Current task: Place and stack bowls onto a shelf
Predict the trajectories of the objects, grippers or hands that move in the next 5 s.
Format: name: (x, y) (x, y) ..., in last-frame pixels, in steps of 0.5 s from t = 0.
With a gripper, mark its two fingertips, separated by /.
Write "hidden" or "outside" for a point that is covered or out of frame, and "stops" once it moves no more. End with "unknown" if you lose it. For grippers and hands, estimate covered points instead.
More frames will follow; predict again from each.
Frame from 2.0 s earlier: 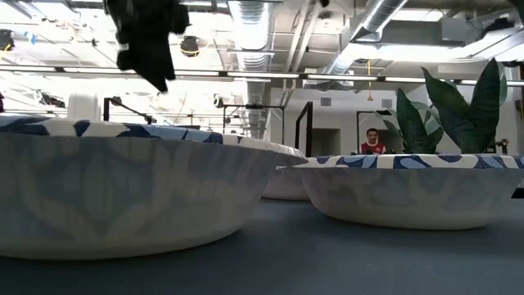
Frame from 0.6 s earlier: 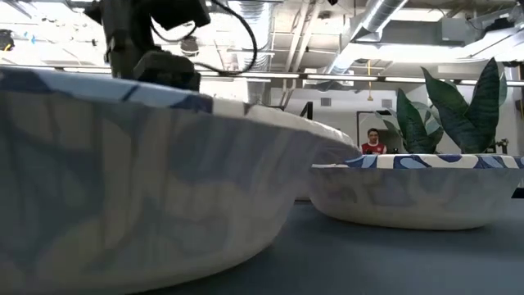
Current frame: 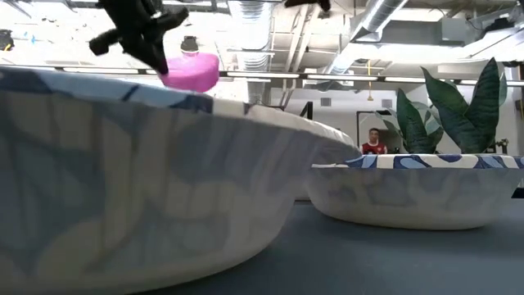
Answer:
pink plastic bowl: (189, 72) (192, 32) (207, 18) (213, 17) (215, 16) (221, 16) (226, 18) (224, 26) (222, 48) hidden hidden
robot's left gripper: (167, 70)/(167, 70) (172, 24)/(172, 24) (193, 13)/(193, 13) (195, 13)/(195, 13) (195, 12)/(195, 12) (202, 10)/(202, 10) (209, 6)/(214, 4) outside outside outside outside
robot's right gripper: (279, 1)/(282, 8) outside outside outside outside (241, 5)/(244, 7) (247, 16)/(247, 16) (245, 19)/(245, 19) (231, 82)/(231, 82) (222, 116)/(223, 117) (229, 123)/(230, 123)

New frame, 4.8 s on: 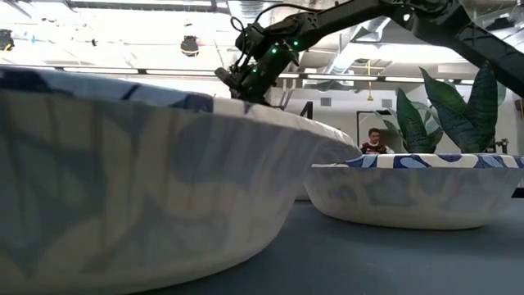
robot's left gripper: outside outside outside outside outside outside outside outside (160, 19)/(174, 12) (163, 26)/(176, 13) (162, 29)/(174, 16)
robot's right gripper: (225, 121)/(225, 122) (233, 126)/(233, 126) (231, 127)/(231, 127) (229, 134)/(231, 136) (229, 111)/(236, 116) (248, 140)/(249, 140) (240, 151)/(240, 151) (214, 135)/(215, 136) (264, 96)/(265, 98) (340, 113)/(352, 116) (329, 169)/(350, 178)

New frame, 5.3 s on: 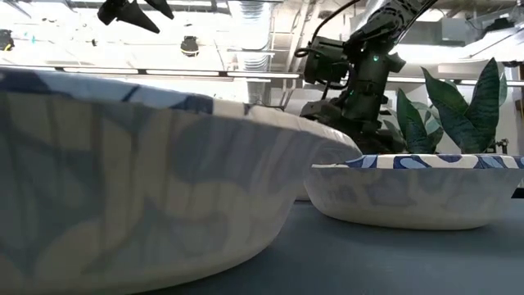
blue-patterned paper bowl: (301, 182) hidden hidden (259, 91) hidden hidden hidden hidden hidden hidden hidden
robot's left gripper: (160, 32)/(173, 19) (160, 32)/(172, 20) (160, 32)/(172, 19) (158, 33)/(172, 22) (161, 40)/(175, 30) stops
robot's right gripper: (330, 178)/(342, 183) (316, 149)/(316, 150) (272, 71)/(273, 71) (288, 71)/(288, 71) (270, 100)/(270, 100) (268, 126)/(268, 126) (268, 135)/(268, 135) (273, 138)/(273, 138) (269, 136)/(270, 137) (260, 94)/(264, 97) (271, 80)/(270, 86)

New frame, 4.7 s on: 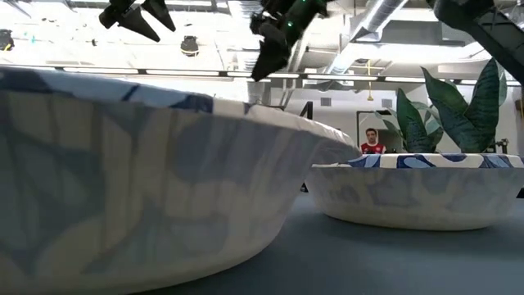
blue-patterned paper bowl: (414, 192) (414, 192) (414, 192) (414, 192) (413, 177) (421, 187) (359, 158) (297, 128) (247, 105) hidden hidden
robot's right gripper: (251, 78)/(254, 82) (298, 75)/(297, 86) (349, 90)/(348, 105) (380, 154)/(376, 165) (388, 182)/(385, 188) (388, 167)/(388, 168) (310, 47)/(310, 47) (264, 56)/(264, 56) (268, 114)/(268, 114) (276, 132)/(276, 132) (279, 123)/(279, 123)

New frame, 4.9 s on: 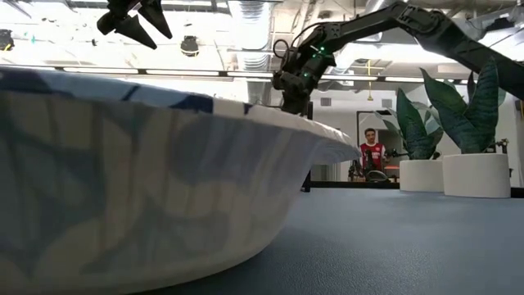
robot's left gripper: (157, 48)/(171, 39) (157, 48)/(171, 39) (157, 48)/(171, 39) (157, 48)/(171, 39) (157, 48)/(171, 39) (157, 48)/(171, 39) (157, 48)/(171, 38) (141, 60)/(146, 38) (77, 58)/(63, 24) outside outside
robot's right gripper: (278, 122)/(278, 123) (279, 125)/(279, 125) (280, 127)/(280, 127) (278, 128)/(278, 128) (276, 131)/(277, 132) (275, 131)/(277, 132) (274, 120)/(278, 123) (288, 49)/(291, 54) (296, 46)/(299, 51) stops

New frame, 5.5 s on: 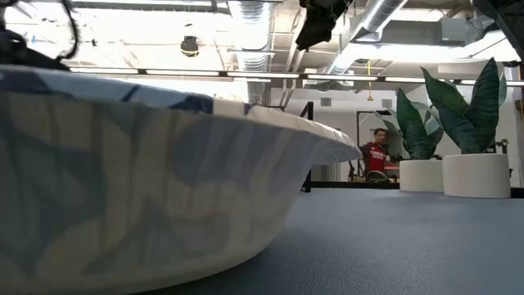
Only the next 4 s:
robot's left gripper: outside (175, 126)/(175, 126) (83, 111)/(84, 111) (46, 149)/(46, 149) (223, 170)/(223, 170) (271, 71)/(271, 71) outside outside outside
robot's right gripper: (295, 43)/(297, 50) (294, 43)/(297, 50) (294, 42)/(296, 49) (294, 42)/(296, 49) (293, 39)/(295, 47) (294, 39)/(296, 49) (277, 48)/(281, 61) (241, 119)/(249, 127) (231, 163)/(244, 168)

